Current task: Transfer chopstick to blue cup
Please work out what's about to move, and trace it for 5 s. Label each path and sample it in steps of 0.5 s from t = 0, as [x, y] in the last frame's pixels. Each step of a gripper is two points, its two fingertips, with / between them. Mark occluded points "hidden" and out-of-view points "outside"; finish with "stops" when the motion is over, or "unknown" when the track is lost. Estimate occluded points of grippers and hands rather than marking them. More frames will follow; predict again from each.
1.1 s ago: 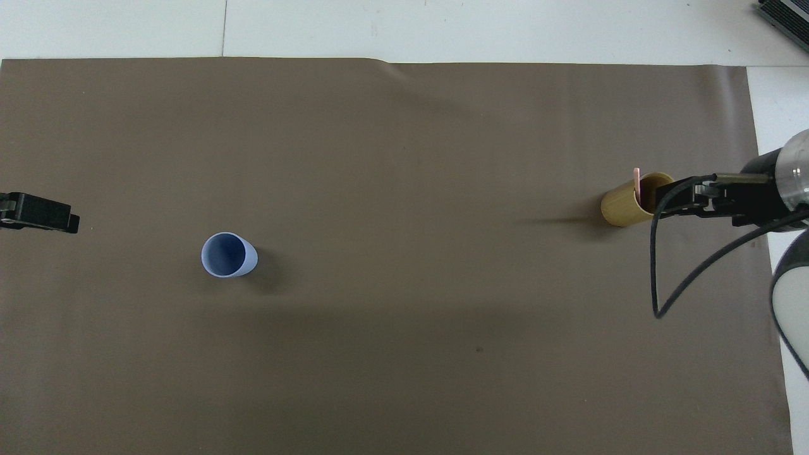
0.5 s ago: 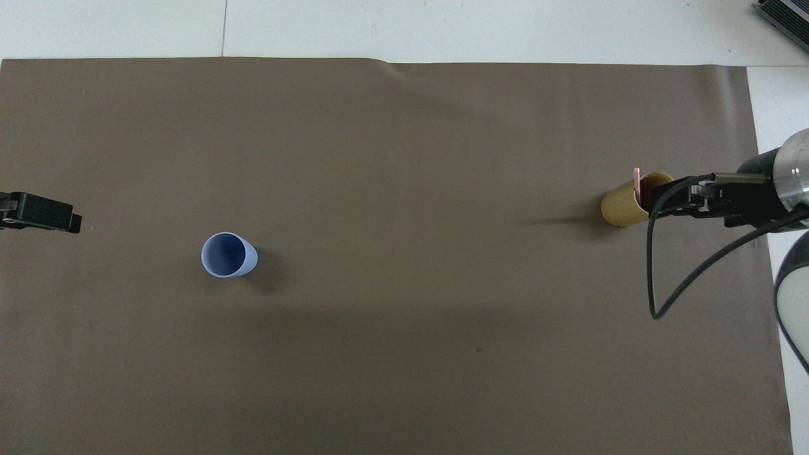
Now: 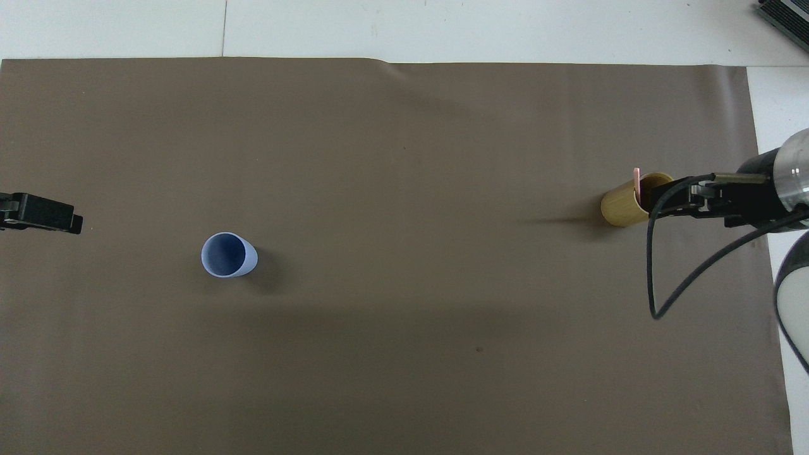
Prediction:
blue cup: [229, 255] [229, 255] [229, 255] [229, 255] [229, 255] [230, 248] [267, 244] [356, 260] [416, 269] [433, 277] [434, 278]
robot's left gripper: [72, 223]/[1, 220] [102, 225]/[37, 222] [161, 233]/[106, 233] [223, 258]/[174, 257] [237, 266]/[197, 264] [218, 252]/[215, 252] [234, 233]/[231, 233] [356, 268]/[353, 268] [396, 265]/[394, 266] [415, 278]/[413, 278] [420, 281]/[410, 282]
robot's right gripper: [733, 215]/[660, 208] [734, 215]/[660, 208] [734, 215]/[660, 208] [735, 212]/[661, 204] [735, 207]/[662, 199] [727, 198]/[656, 191] [706, 178]/[640, 175] [677, 164]/[615, 170] [664, 160]/[625, 168] [651, 164]/[646, 166] [672, 163]/[667, 164]

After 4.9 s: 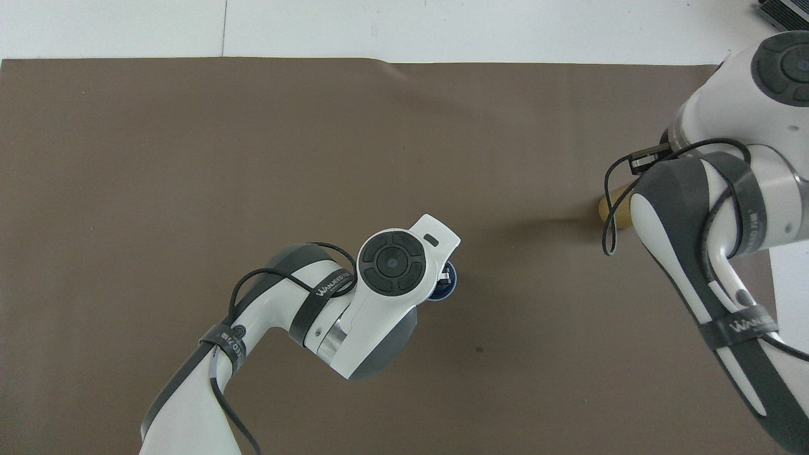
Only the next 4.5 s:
pink chopstick: hidden [648, 188] [635, 197] [530, 226] [472, 265] [453, 278] [442, 270] [447, 254] stops
robot's left gripper: [418, 281]/[413, 282] [421, 264]/[381, 271] [339, 209]/[290, 224] [216, 217]/[159, 229] [127, 228]/[68, 236] [49, 241]/outside [14, 230]/outside [50, 230]/outside [53, 234]/outside [58, 239]/outside
robot's right gripper: [665, 165]/[660, 166] [693, 150]/[687, 151] [702, 170]/[695, 171] [563, 211]/[557, 212] [483, 257]/[477, 258] [467, 275]/[462, 277] [453, 258]/[446, 260] [475, 250]/[430, 265] [574, 219]/[511, 226] [701, 214]/[632, 207]

